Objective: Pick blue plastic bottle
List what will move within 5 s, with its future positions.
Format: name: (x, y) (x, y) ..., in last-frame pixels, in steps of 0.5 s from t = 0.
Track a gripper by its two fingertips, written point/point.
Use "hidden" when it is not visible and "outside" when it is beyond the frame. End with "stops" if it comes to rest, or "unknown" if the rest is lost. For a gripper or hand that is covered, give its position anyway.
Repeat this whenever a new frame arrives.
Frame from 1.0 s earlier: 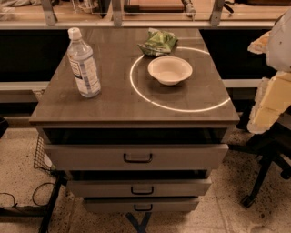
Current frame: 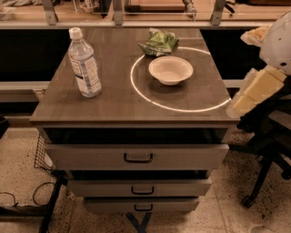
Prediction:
robot gripper: (231, 113)/(242, 37) (202, 92)/(223, 28) (179, 73)/(203, 22) (164, 81)/(188, 32) (142, 90)/(165, 48) (124, 92)/(150, 52) (107, 91)/(135, 51) (96, 86)/(123, 46) (85, 80)/(113, 40) (76, 77)/(102, 43) (70, 68)/(82, 49)

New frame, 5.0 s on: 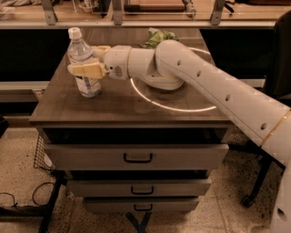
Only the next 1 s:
clear plastic bottle with white cap: (84, 65) (80, 64) (78, 65)
robot gripper: (70, 68)/(82, 49) (66, 67)/(74, 52) (65, 67)/(72, 53)

